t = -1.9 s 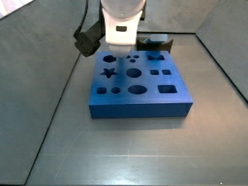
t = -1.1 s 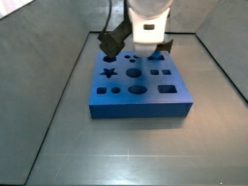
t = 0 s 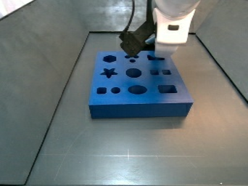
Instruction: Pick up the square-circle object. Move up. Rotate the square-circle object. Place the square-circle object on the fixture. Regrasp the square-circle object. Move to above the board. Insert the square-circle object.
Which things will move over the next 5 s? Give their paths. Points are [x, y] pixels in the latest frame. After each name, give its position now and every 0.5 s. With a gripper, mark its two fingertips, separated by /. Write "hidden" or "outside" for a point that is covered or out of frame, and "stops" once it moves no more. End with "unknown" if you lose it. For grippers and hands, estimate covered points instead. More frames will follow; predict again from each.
light blue square-circle peg: [157, 39] [151, 27] hidden [117, 0] [109, 0] [105, 1] [103, 2] [101, 5] [99, 6] stops
gripper: [158, 45]/[159, 20] [152, 28]/[153, 16] [137, 6]/outside outside outside outside outside outside outside outside outside

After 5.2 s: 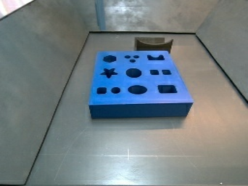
light blue square-circle peg: [99, 8] [99, 9] [98, 17] [99, 25] [100, 31] stops
gripper: outside outside outside [93, 14]/[105, 14] [95, 22]/[106, 22] [95, 22]/[106, 22] [88, 22]/[113, 23] [88, 22]/[113, 23] [88, 22]/[113, 23] [88, 17]/[113, 17] [84, 2]/[111, 1]

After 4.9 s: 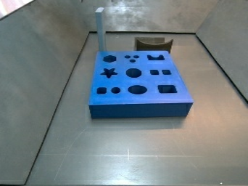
gripper: [84, 2]/[112, 1] [84, 4]/[111, 1] [86, 6]/[109, 0] [89, 7]/outside [93, 7]/outside [98, 7]/outside [103, 7]/outside [107, 6]/[89, 0] [110, 4]/[86, 2] [111, 3]/[84, 3] [111, 12]/[84, 12]

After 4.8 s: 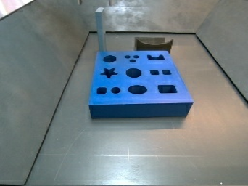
light blue square-circle peg: [101, 31] [101, 31] [98, 23] [95, 14] [92, 5] hidden hidden hidden hidden hidden [117, 0]
gripper: [110, 5]/[83, 5] [111, 21]/[86, 21] [104, 26]/[93, 25] [101, 9]/[89, 8] outside outside outside outside outside outside outside

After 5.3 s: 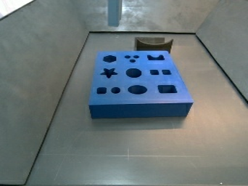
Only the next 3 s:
light blue square-circle peg: [115, 0] [117, 4] [120, 19] [120, 32] [113, 43] [104, 52] [104, 55]
gripper: outside outside [122, 4]/outside [116, 29]/[109, 22] [100, 43]/[98, 34] [91, 52]/[92, 43] [92, 54]/[93, 45]

